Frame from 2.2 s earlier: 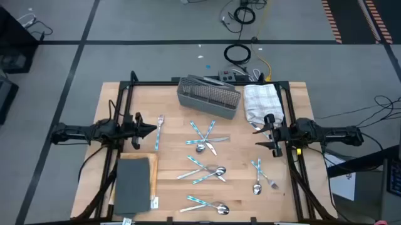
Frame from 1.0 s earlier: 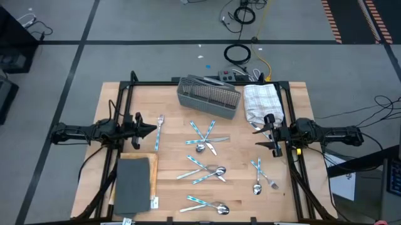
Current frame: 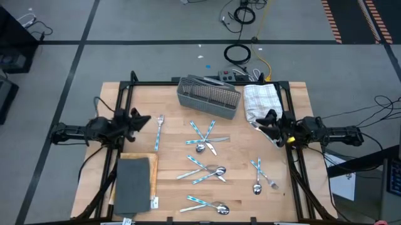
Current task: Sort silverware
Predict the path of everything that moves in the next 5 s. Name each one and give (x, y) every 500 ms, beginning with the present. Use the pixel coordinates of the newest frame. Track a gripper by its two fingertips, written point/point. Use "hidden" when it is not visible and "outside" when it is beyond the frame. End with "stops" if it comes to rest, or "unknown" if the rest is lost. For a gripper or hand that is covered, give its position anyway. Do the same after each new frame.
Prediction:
fork with blue patterned handle: (159, 132) (159, 132) (159, 132) (159, 132) (159, 132) (159, 132) (159, 132) (159, 132) (160, 131) (165, 107) (170, 82)
robot's left gripper: (150, 117)/(150, 118) (146, 111)/(146, 112) (151, 104)/(152, 104) (156, 118)/(158, 119) (151, 129)/(157, 130) (156, 123)/(161, 124) (157, 125)/(162, 126) (160, 128)/(163, 128) (164, 125)/(164, 126) (170, 113)/(170, 113) (172, 75)/(173, 76)

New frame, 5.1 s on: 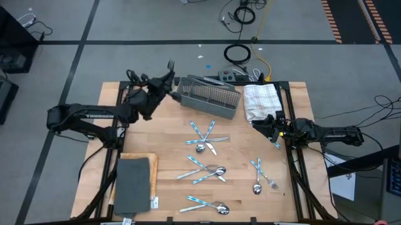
fork with blue patterned handle: (170, 77) (180, 76) (188, 83) (189, 87) (189, 87) (190, 85) (190, 84) (190, 84) (191, 82) (190, 80) (188, 78)
robot's left gripper: (173, 71)/(174, 72) (183, 70)/(183, 71) (190, 80)/(190, 80) (188, 82)/(192, 85) (187, 83)/(191, 86) (183, 81)/(188, 84) (194, 92)/(197, 95) (211, 122)/(211, 122) (219, 117)/(219, 117) (215, 106)/(215, 106) (215, 116)/(215, 116)

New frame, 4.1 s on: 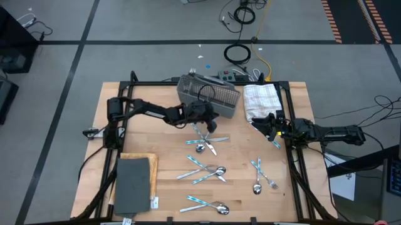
gray cutlery basket: (209, 95) (209, 94) (209, 93) (209, 91) (209, 91) (209, 91) (209, 91) (209, 90) (209, 89) (211, 88) (212, 84)
robot's left gripper: (218, 114)/(218, 114) (215, 106)/(215, 106) (213, 115)/(213, 115) (193, 95)/(193, 95) (187, 96)/(187, 96) stops
robot's right gripper: (252, 123)/(252, 120) (252, 123)/(252, 120) (245, 129)/(247, 125) (238, 127)/(238, 127) (230, 122)/(230, 122) (231, 115)/(231, 115) (233, 109)/(233, 109) (230, 116)/(230, 116) (222, 111)/(222, 111) (225, 107)/(225, 107) (229, 101)/(229, 101)

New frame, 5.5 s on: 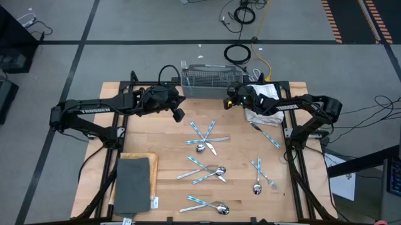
spoon with blue patterned handle: (258, 178) (258, 178) (258, 178) (258, 178) (258, 178) (258, 178) (258, 178) (256, 178) (246, 159) (244, 114) (246, 82)
robot's left gripper: (185, 98)/(185, 98) (185, 98)/(185, 99) (186, 114)/(186, 115) (181, 126)/(181, 126) (179, 125)/(179, 125) (179, 125)/(179, 125) (179, 125)/(179, 125) (180, 123)/(180, 124) (181, 122)/(182, 122) (181, 121)/(181, 121) (181, 117)/(181, 117)
robot's right gripper: (227, 93)/(227, 93) (221, 102)/(221, 102) (220, 150)/(220, 149) (244, 176)/(244, 172) (257, 170)/(260, 167) (253, 177)/(259, 174) (253, 181)/(259, 179) (255, 182)/(256, 181) (246, 174)/(246, 174) (238, 116)/(238, 116) (256, 70)/(256, 70)

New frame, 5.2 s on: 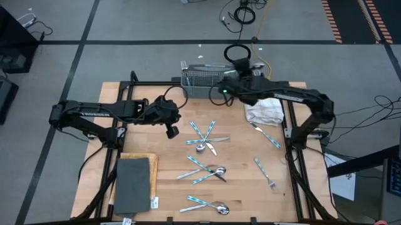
spoon with blue patterned handle: (247, 72) (234, 76) (232, 78) (231, 80) (227, 83) stops
knife with blue patterned handle: (265, 135) (265, 135) (265, 135) (265, 135) (265, 135) (265, 135) (265, 135) (265, 135) (265, 135) (265, 135) (256, 135)
robot's right gripper: (246, 68)/(246, 68) (237, 72)/(237, 72) (235, 76)/(235, 76) (235, 79)/(233, 76) (237, 79)/(233, 73) (245, 88)/(249, 82) (263, 136)/(268, 131) (261, 137)/(268, 130) (260, 136)/(267, 130) (259, 138)/(265, 132) (260, 136)/(260, 136)

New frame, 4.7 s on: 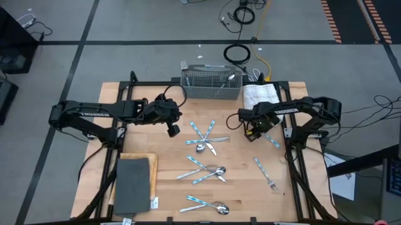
knife with blue patterned handle: (265, 135) (251, 135) (233, 130) (210, 100) (208, 66) (206, 73) (203, 81) (203, 84) stops
robot's right gripper: (259, 137)/(263, 134) (257, 136)/(257, 136) (231, 132)/(231, 132) (206, 97)/(206, 97) (208, 63)/(208, 63) (204, 69)/(204, 69) (202, 72)/(206, 69) (211, 94)/(213, 87) (212, 131)/(210, 125) (210, 137)/(206, 132) (209, 133)/(205, 129)

